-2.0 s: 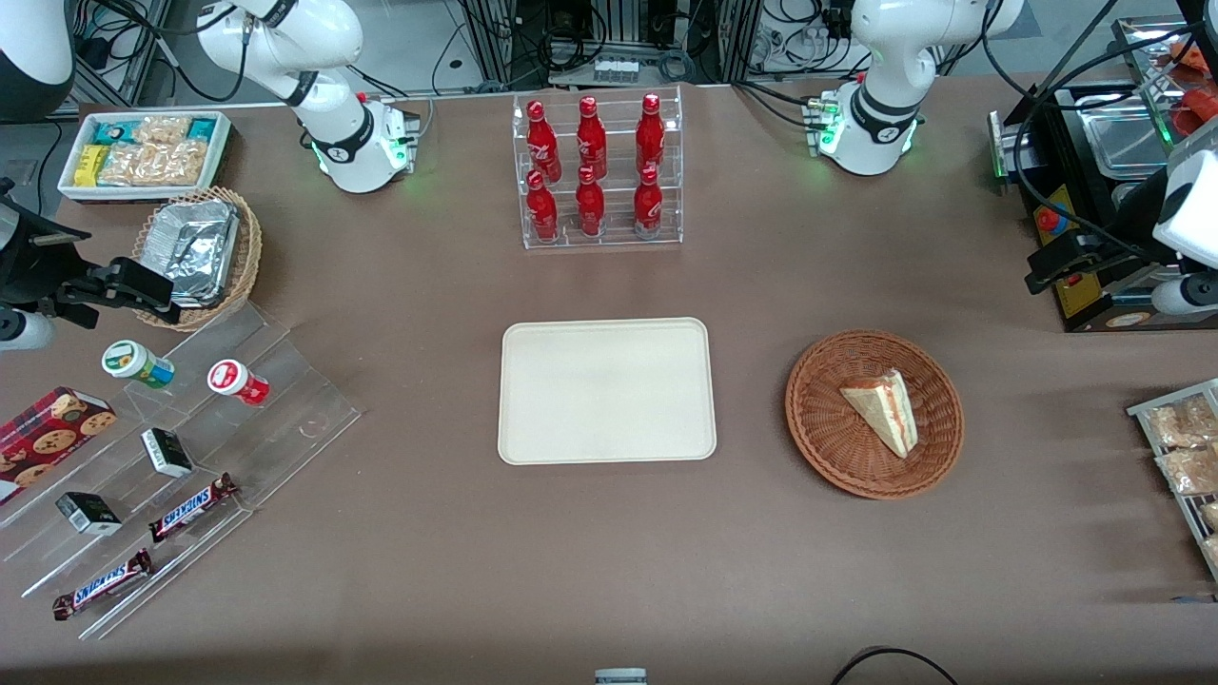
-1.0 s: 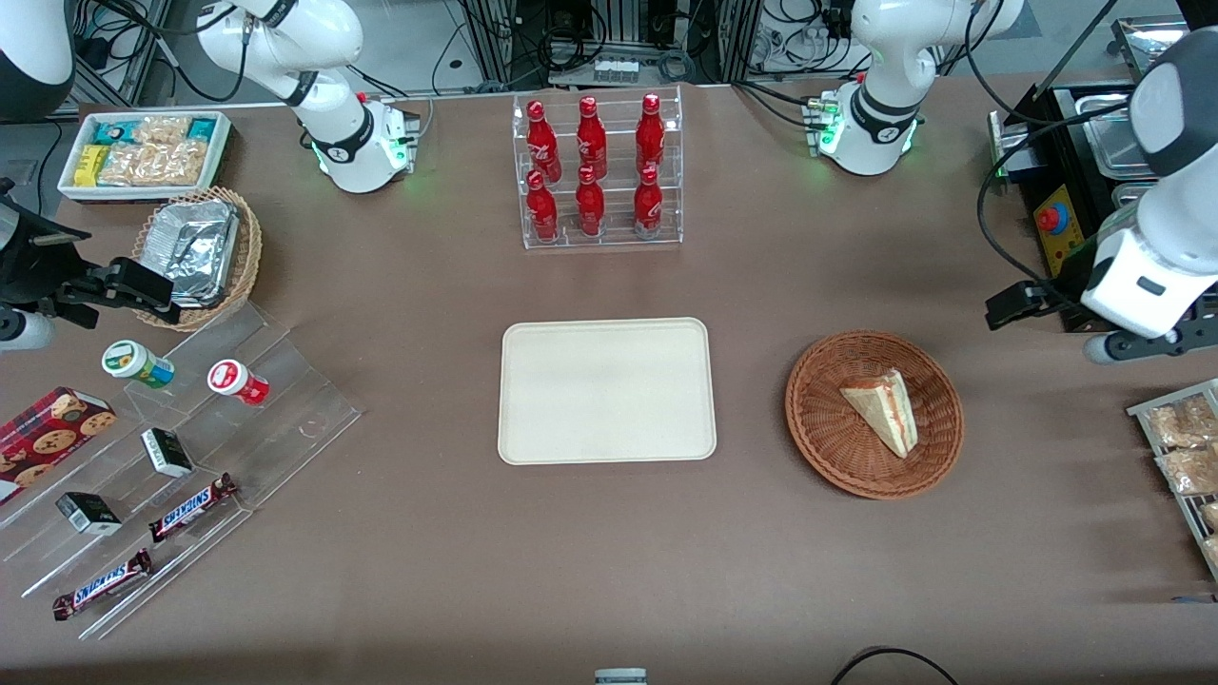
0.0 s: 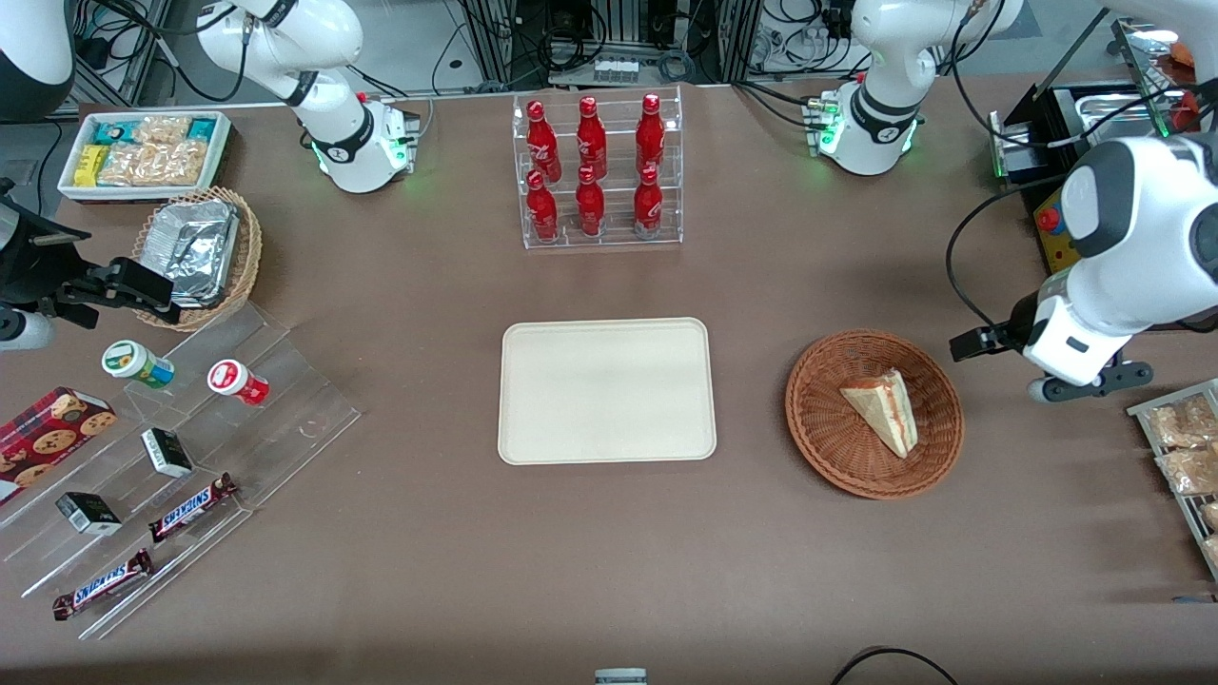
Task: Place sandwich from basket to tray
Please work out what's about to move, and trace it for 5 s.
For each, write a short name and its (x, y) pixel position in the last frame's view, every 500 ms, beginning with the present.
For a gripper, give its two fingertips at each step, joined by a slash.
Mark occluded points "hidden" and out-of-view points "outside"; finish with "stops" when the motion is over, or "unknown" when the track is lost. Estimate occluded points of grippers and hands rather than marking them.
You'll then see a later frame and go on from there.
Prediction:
triangular sandwich: (883, 409) (883, 409) (883, 409) (883, 409) (883, 409) (884, 410) (886, 412) (885, 411) (881, 407) (867, 402) (819, 396)
gripper: (957, 354)/(1017, 341) (941, 373)/(995, 353) (913, 391)/(962, 367) (890, 395)/(933, 370) (880, 393)/(921, 366) (871, 405)/(909, 377) (879, 400)/(895, 389) (892, 392)/(898, 388) (904, 384)/(911, 381) (870, 382)/(878, 379) (820, 371)/(829, 369)

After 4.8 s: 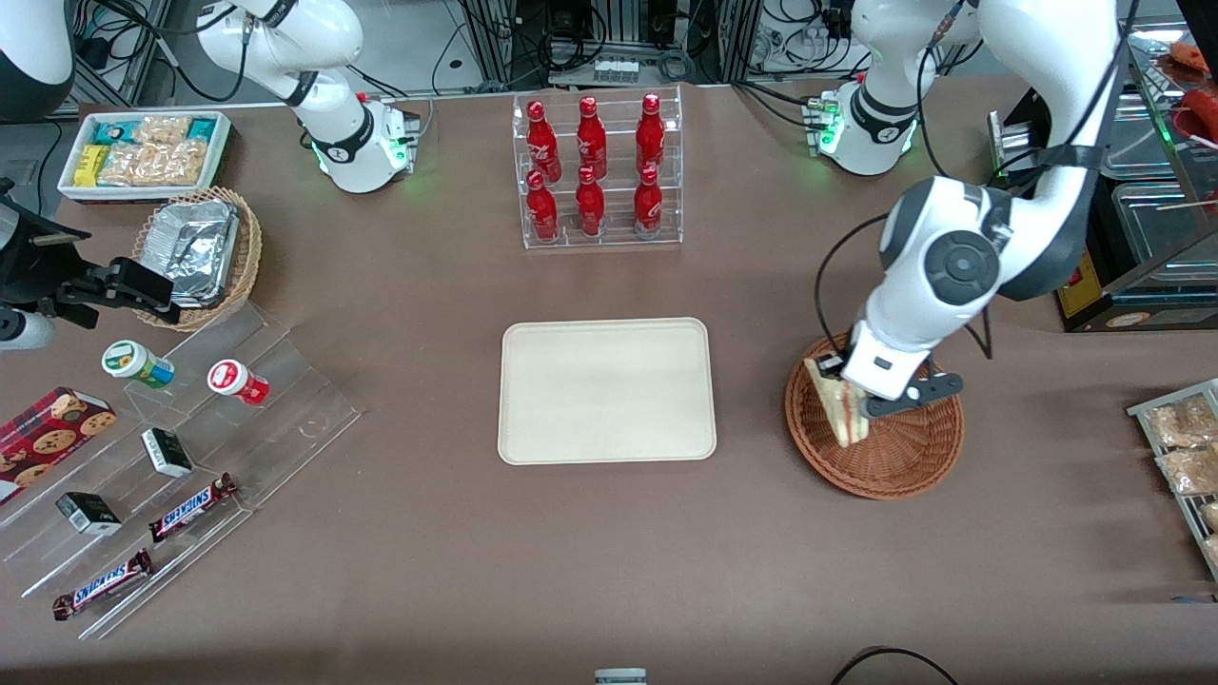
triangular sandwich: (839, 398) (780, 394) (735, 394) (681, 397) (661, 398) (659, 399) (655, 398) (643, 396) stops
gripper: (840, 375)/(848, 373) (777, 364)/(786, 362) (732, 366)/(740, 366) (669, 370)/(677, 370) (660, 375)/(668, 375) (658, 378)/(666, 378) (657, 377)/(665, 377) (646, 375)/(652, 375) (643, 377)/(656, 377) (630, 376)/(669, 376) (624, 376)/(675, 375)

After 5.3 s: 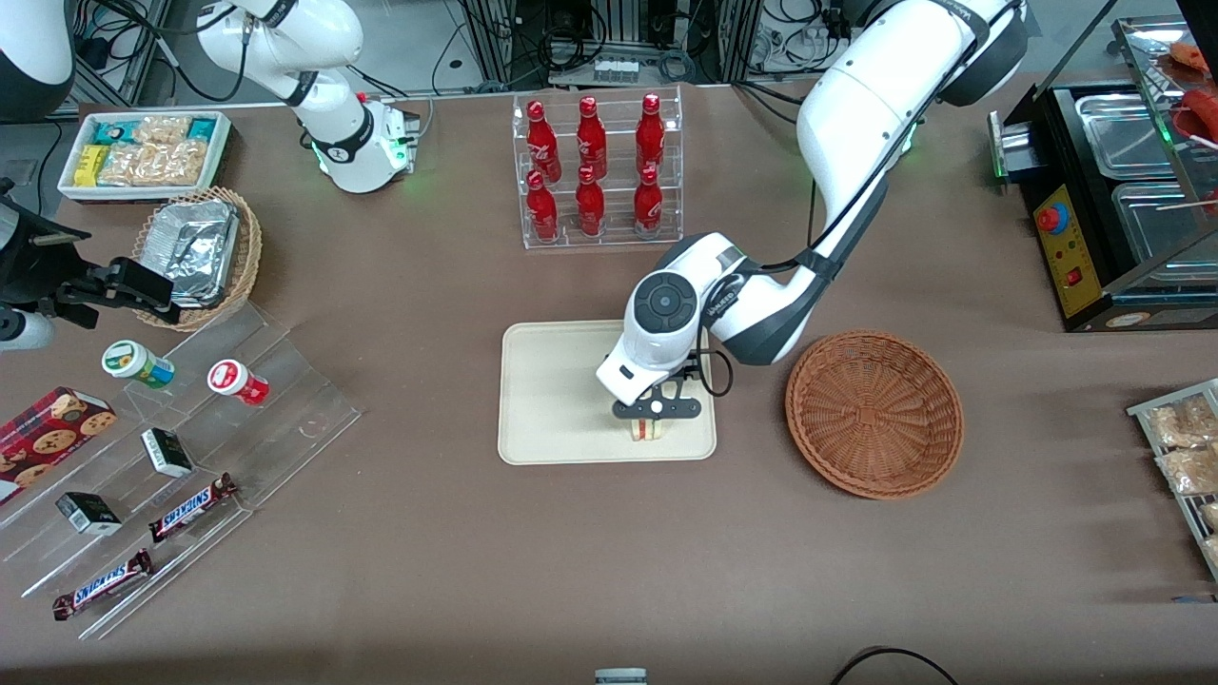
gripper: (624, 381)/(676, 380) (648, 400)/(702, 394) (690, 405)/(748, 391) (777, 413)/(837, 386) (874, 393)/(938, 361) (955, 358)/(1025, 326) (990, 327)/(1060, 297) (1001, 277)/(1071, 251) (1017, 260)/(1087, 235) (1051, 255)/(1123, 233) (1051, 261)/(1125, 240)

